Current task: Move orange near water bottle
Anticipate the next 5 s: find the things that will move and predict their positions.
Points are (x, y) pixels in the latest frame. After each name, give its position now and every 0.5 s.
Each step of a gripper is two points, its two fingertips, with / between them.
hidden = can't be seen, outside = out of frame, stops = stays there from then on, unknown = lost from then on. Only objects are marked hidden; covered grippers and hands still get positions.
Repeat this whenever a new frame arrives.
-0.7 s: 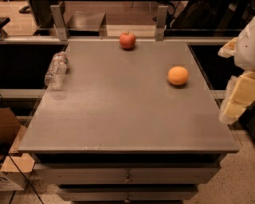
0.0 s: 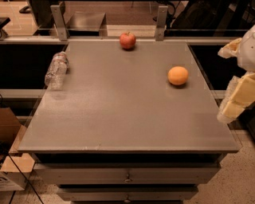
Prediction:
orange: (178, 76) (178, 76) (178, 76) (178, 76) (178, 76) (178, 76) (177, 76) (172, 71) (162, 59) (156, 61) (125, 67)
robot gripper with yellow fingers: (223, 119)/(220, 53) (208, 108)/(213, 51) (192, 98)/(207, 49) (179, 89)/(196, 49) (170, 89)/(187, 54) (164, 90)/(179, 61) (164, 87)/(172, 66) (161, 79)/(166, 64) (152, 67)/(156, 51) (145, 69)/(150, 53) (116, 75)/(119, 59)

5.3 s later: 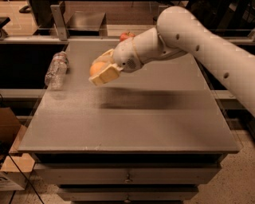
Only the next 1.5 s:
orange: (100, 72) (87, 73) (74, 75) (65, 76)
robot gripper with yellow fingers: (92, 80)/(94, 64) (79, 81)/(82, 65) (66, 82)/(69, 66) (57, 83)/(61, 67)

